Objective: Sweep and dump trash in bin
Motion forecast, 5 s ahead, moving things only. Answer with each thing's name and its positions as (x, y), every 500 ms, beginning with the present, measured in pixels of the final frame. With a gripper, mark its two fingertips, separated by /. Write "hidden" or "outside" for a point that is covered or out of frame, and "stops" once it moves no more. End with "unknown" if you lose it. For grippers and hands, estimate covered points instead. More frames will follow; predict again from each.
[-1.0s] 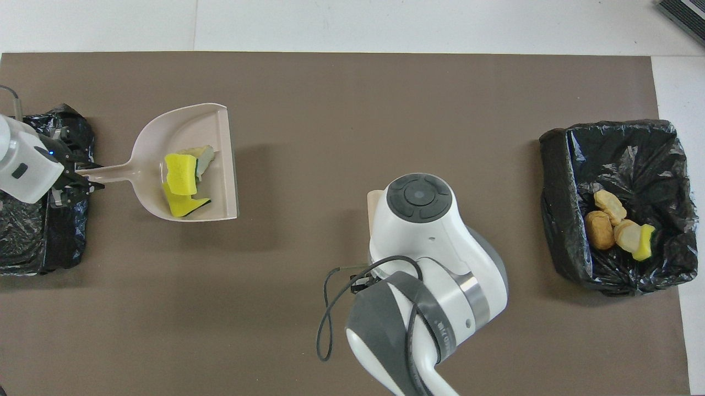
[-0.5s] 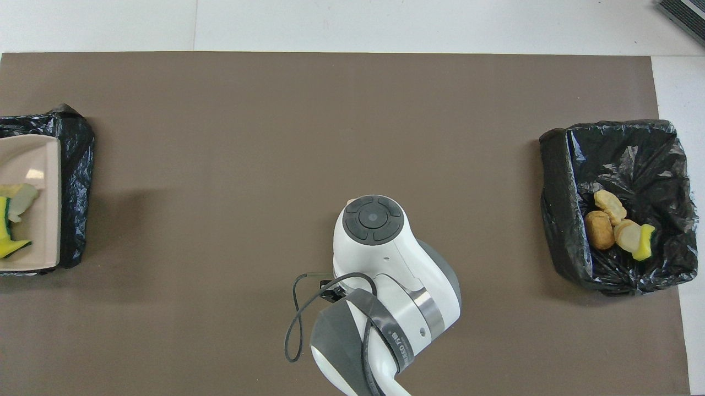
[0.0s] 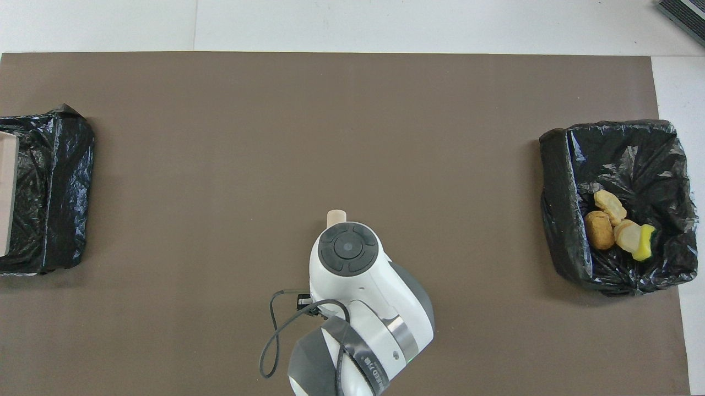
beige dustpan: (0, 195) (0, 187) (0, 189) hidden hidden (88, 157) (169, 142) (291, 147) (350, 154) stops
beige hand brush: (338, 286) (332, 304) (339, 309) (340, 309) hidden (340, 309) stops
yellow sponge block: hidden hidden (7, 195) (13, 207) (14, 208) (14, 208) hidden (14, 208) stops
robot's left gripper: outside outside outside outside outside (6, 214)/outside (143, 210)/(127, 205) (290, 214)/(275, 213) (358, 211)/(341, 211) (330, 176)/(286, 182) (246, 151)/(198, 157)
robot's right gripper: (339, 316)/(327, 315) (342, 335)/(331, 335) (347, 340)/(336, 340) (355, 338)/(330, 338) (413, 279)/(363, 273) (538, 205)/(486, 207) (643, 184)/(582, 187) (667, 187)/(602, 188) (696, 191)/(633, 189) (665, 180)/(604, 183) (662, 180)/(601, 183)

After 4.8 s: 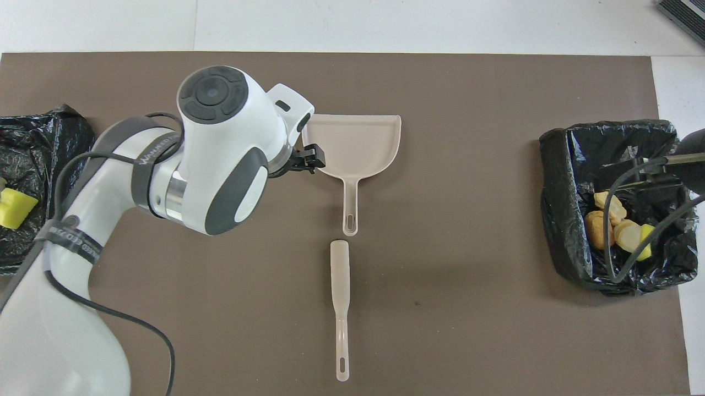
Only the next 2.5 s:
robot's left gripper: (282, 158)/(236, 165) (190, 155)/(140, 156) (116, 183)/(61, 176) (86, 204)/(28, 196) (82, 204)/(24, 196) (75, 203)/(15, 194)

